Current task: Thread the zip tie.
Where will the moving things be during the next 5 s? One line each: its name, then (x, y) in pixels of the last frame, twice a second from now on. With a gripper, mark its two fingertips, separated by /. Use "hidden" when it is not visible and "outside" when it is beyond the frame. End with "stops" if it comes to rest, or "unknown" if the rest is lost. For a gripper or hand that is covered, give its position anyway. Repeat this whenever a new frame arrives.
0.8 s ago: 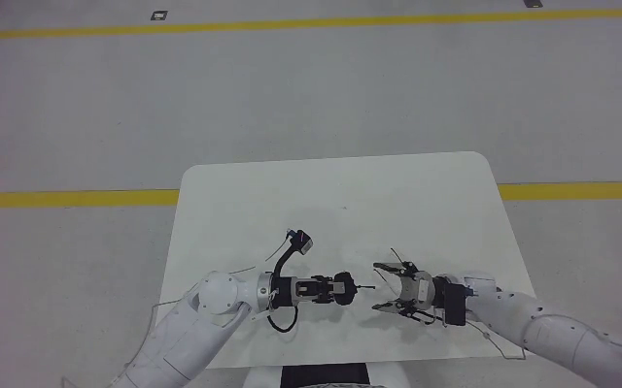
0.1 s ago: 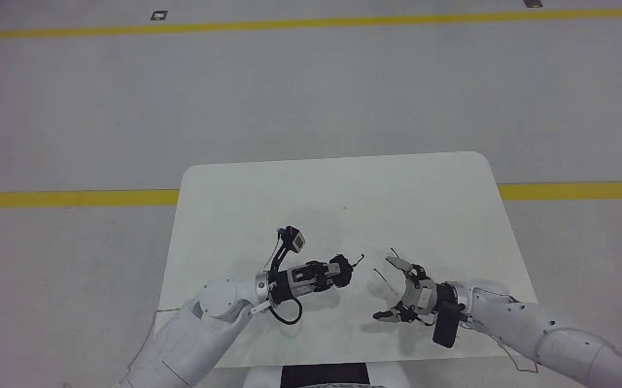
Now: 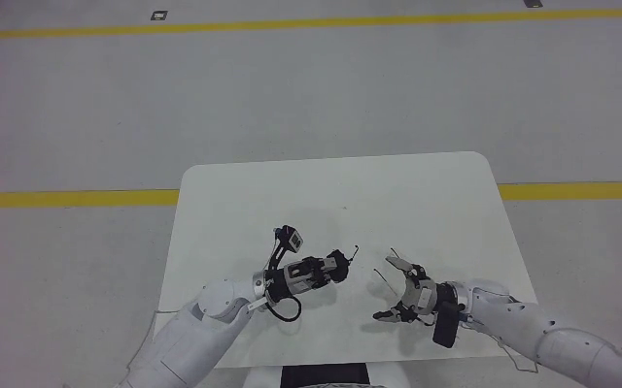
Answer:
robot's right gripper: (376, 322)/(389, 256) (359, 306)/(379, 248) (356, 301)/(382, 247) (352, 290)/(386, 241) (348, 275)/(364, 253) (353, 266)/(364, 254) (349, 267)/(359, 255) (348, 264)/(356, 254) (351, 259)/(352, 258) (354, 262)/(354, 261) (353, 267)/(354, 267)

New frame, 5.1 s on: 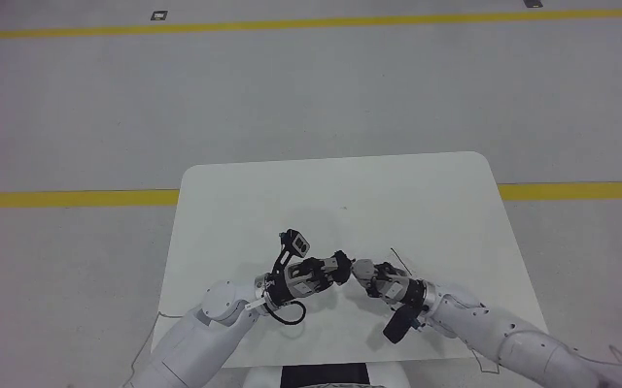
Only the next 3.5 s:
black zip tie: (354, 262) (353, 262) (353, 262) (353, 262) (353, 262) (350, 257) (349, 274) (349, 274)
robot's right gripper: (351, 269)/(351, 268) (356, 266)/(363, 256) (404, 271)/(458, 223) (421, 265)/(479, 214) (449, 244)/(503, 199) (462, 237)/(514, 194) stops

